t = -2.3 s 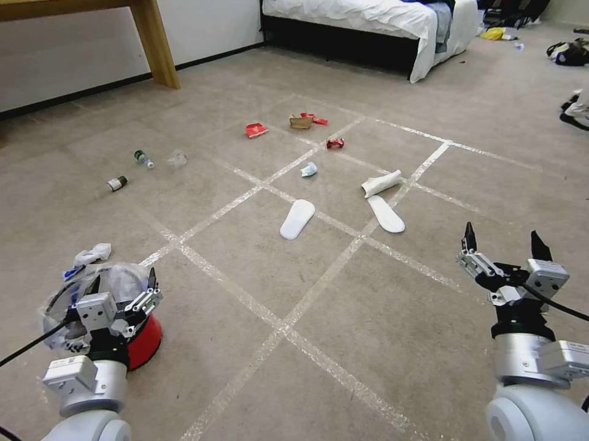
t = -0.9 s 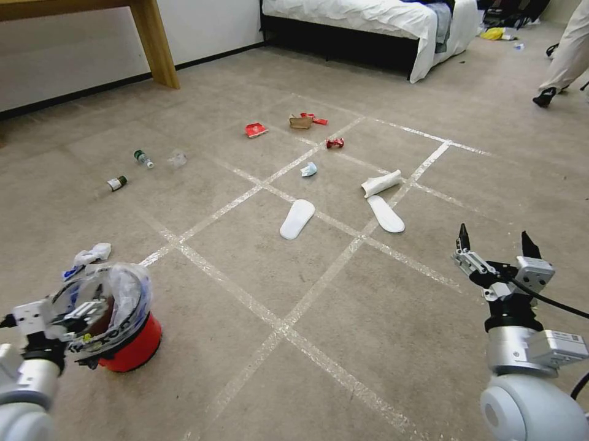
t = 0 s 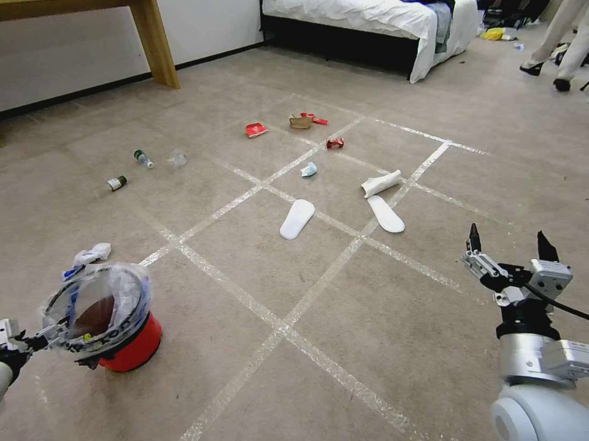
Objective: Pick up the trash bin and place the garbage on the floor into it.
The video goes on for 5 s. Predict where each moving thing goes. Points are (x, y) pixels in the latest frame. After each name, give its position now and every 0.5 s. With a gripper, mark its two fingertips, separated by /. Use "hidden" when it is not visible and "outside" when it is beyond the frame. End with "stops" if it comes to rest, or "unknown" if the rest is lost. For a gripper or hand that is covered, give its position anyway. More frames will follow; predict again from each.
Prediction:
red trash bin with plastic liner: (104, 318) (103, 318) (103, 318) (104, 319) (104, 322) (92, 318) (98, 321) (136, 333) (139, 333) (140, 332) (135, 330)
white slipper: (297, 220) (297, 220) (297, 220) (297, 220) (297, 220) (297, 220) (297, 220) (297, 220) (297, 221) (296, 224) (296, 239)
white slipper: (387, 214) (387, 214) (387, 214) (387, 214) (387, 214) (387, 214) (387, 214) (387, 214) (386, 215) (387, 219) (391, 233)
folded white paper towel: (382, 184) (382, 184) (382, 184) (382, 184) (382, 184) (382, 184) (382, 184) (382, 184) (381, 185) (382, 188) (386, 198)
robot's left gripper: (25, 334)/(70, 318) (31, 326)/(75, 313) (37, 322)/(68, 316) (52, 325)/(67, 322) (64, 322)/(67, 322) (47, 308)/(48, 308) (49, 314)/(50, 313) (89, 323)/(90, 323) (100, 325)/(101, 325) (94, 325)/(95, 325) (90, 325)/(91, 325)
robot's right gripper: (543, 236)/(476, 226) (548, 242)/(479, 232) (546, 242)/(478, 232) (549, 243)/(481, 232) (550, 244)/(481, 233) (553, 241)/(485, 231) (556, 240)/(487, 230) (552, 244)/(484, 234) (542, 250)/(476, 242) (533, 250)/(468, 245) (532, 251)/(467, 246)

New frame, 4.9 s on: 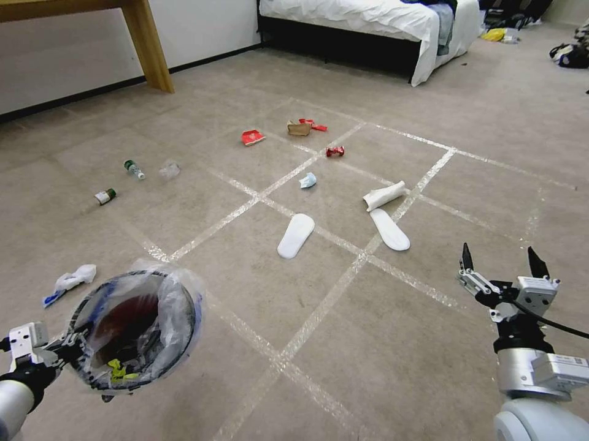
red trash bin with plastic liner: (136, 330) (132, 331) (129, 332) (130, 332) (131, 331) (130, 331) (130, 332) (129, 334) (129, 335) (127, 338) (125, 347)
white slipper: (295, 236) (297, 252) (298, 268) (298, 287) (299, 306) (300, 316) (300, 319) (301, 321) (301, 324) stops
white slipper: (390, 230) (396, 245) (402, 260) (408, 277) (415, 297) (419, 306) (421, 309) (422, 311) (423, 314) stops
folded white paper towel: (385, 196) (389, 209) (393, 221) (398, 233) (404, 248) (407, 255) (408, 257) (409, 259) (410, 261) stops
robot's left gripper: (91, 325)/(91, 325) (86, 327)/(86, 326) (83, 327)/(84, 327) (84, 327)/(85, 327) (84, 326)/(85, 326) (85, 326)/(86, 325) (88, 325)/(89, 325) (83, 329)/(84, 328) (82, 331)/(83, 330) (81, 335)/(82, 334) (78, 343)/(79, 342)
robot's right gripper: (532, 251)/(467, 246) (529, 248)/(465, 243) (527, 248)/(464, 242) (526, 248)/(463, 242) (526, 247)/(463, 241) (525, 245)/(463, 238) (523, 244)/(462, 238) (521, 241)/(460, 235) (518, 239)/(458, 233) (491, 244)/(435, 240) (410, 283)/(369, 280)

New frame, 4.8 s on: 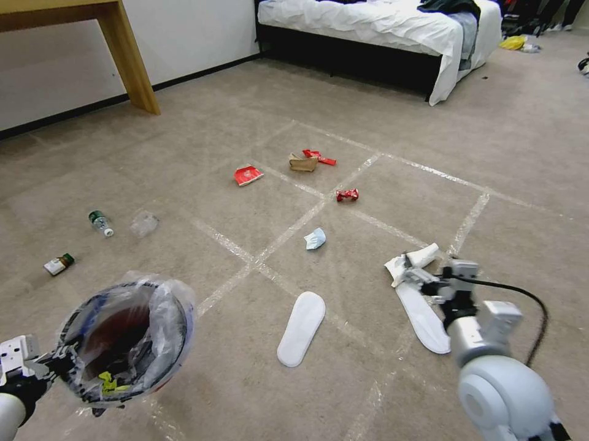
red trash bin with plastic liner: (126, 342) (122, 356) (114, 365) (109, 371) (106, 372) (104, 373) (105, 373) (109, 372) (108, 370) (112, 363) (132, 337)
white slipper: (301, 329) (301, 329) (301, 329) (301, 329) (301, 329) (301, 329) (303, 328) (307, 327) (312, 322) (311, 307) (281, 241)
robot's left gripper: (80, 338)/(81, 337) (76, 352)/(77, 352) (63, 368)/(63, 368) (60, 373)/(61, 373) (55, 377)/(56, 377) (54, 376)/(55, 375) (58, 375)/(59, 374) (62, 374)/(62, 374) (59, 373)/(60, 372) (61, 367)/(61, 367) (89, 334)/(89, 334)
robot's right gripper: (457, 256)/(409, 252) (359, 308)/(323, 306) (321, 326)/(289, 328) (316, 324)/(285, 327) (314, 325)/(284, 328) (310, 324)/(281, 327) (311, 326)/(282, 329) (311, 327)/(293, 329) (305, 330)/(303, 330) (312, 318)/(312, 318) (287, 255)/(287, 255)

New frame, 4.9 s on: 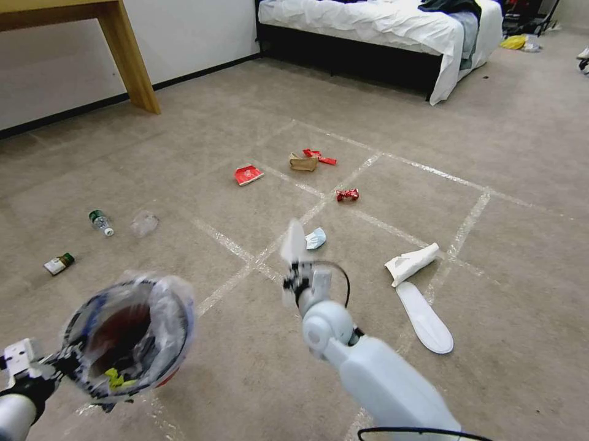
red trash bin with plastic liner: (129, 340) (144, 325) (146, 323) (148, 322) (149, 322) (150, 322) (148, 321) (148, 320) stops
white slipper: (293, 258) (236, 172) (150, 175) (148, 219) (151, 240) (155, 248) (153, 258) (144, 265) (136, 277) (131, 294) (128, 298)
robot's left gripper: (82, 340)/(82, 340) (100, 321)/(101, 321) (104, 318)/(105, 318) (106, 316)/(106, 316) (107, 316)/(108, 316) (107, 319)/(107, 318) (105, 317)/(105, 317) (105, 316)/(106, 316) (104, 316)/(104, 315) (102, 316)/(102, 316) (99, 318)/(100, 318)
robot's right gripper: (294, 273)/(294, 273) (239, 184)/(239, 184) (167, 193)/(166, 193) (163, 241)/(163, 241) (165, 260)/(165, 260) (169, 265)/(169, 265) (168, 275)/(168, 275) (155, 286)/(155, 286) (159, 288)/(154, 293) (173, 276)/(145, 300) (201, 230)/(169, 250)

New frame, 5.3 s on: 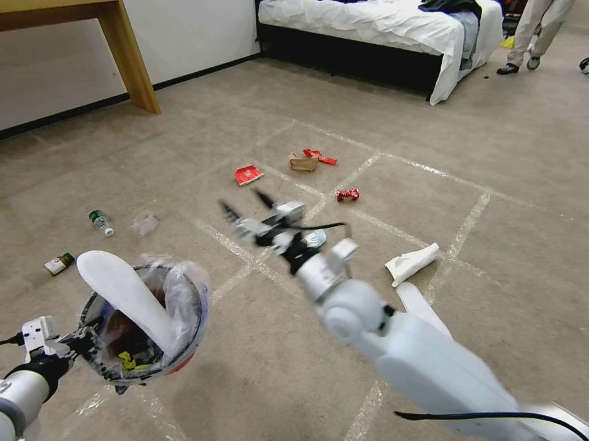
red trash bin with plastic liner: (144, 323) (150, 325) (154, 329) (153, 333) (152, 334) (149, 334) (144, 335) (142, 336) stops
white slipper: (129, 300) (134, 302) (137, 307) (136, 310) (135, 312) (131, 313) (126, 314) (124, 315) stops
white slipper: (425, 318) (425, 318) (418, 315) (391, 305) (349, 292) (318, 286) (319, 290) (321, 316) (323, 329) (324, 333) (324, 333)
folded white paper towel: (411, 264) (411, 264) (404, 261) (374, 254) (328, 246) (293, 243) (294, 247) (294, 267) (294, 277) stops
robot's left gripper: (100, 319)/(101, 319) (106, 320)/(107, 320) (111, 324)/(111, 324) (109, 328)/(109, 327) (107, 329)/(108, 328) (104, 330)/(104, 330) (98, 331)/(99, 331) (96, 332)/(97, 331) stops
robot's right gripper: (255, 192)/(221, 203) (372, 172)/(332, 177) (455, 186)/(407, 189) (479, 198)/(426, 198) (489, 209)/(434, 204) (481, 214)/(427, 210) (468, 220)/(416, 217) (465, 219)/(413, 218) (458, 219)/(408, 218) (452, 233)/(406, 231) (442, 313)/(401, 309)

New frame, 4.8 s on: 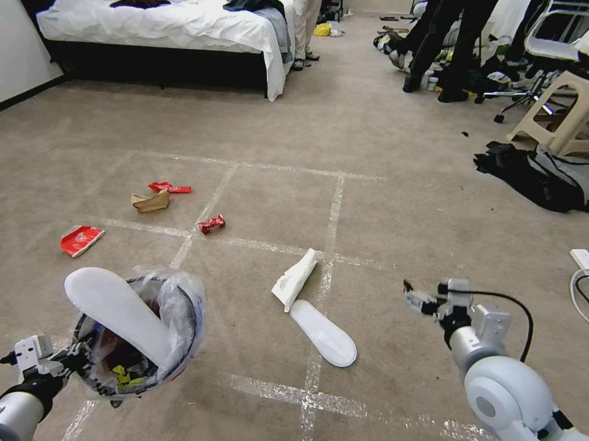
robot's right gripper: (449, 284)/(406, 280) (434, 334)/(395, 329) (402, 355)/(368, 351) (382, 355)/(351, 350) (368, 352)/(338, 348) (361, 351)/(332, 346) (363, 352)/(333, 347) (356, 350)/(331, 346) (354, 350)/(330, 347) (349, 349)/(331, 347) (343, 350)/(330, 349)

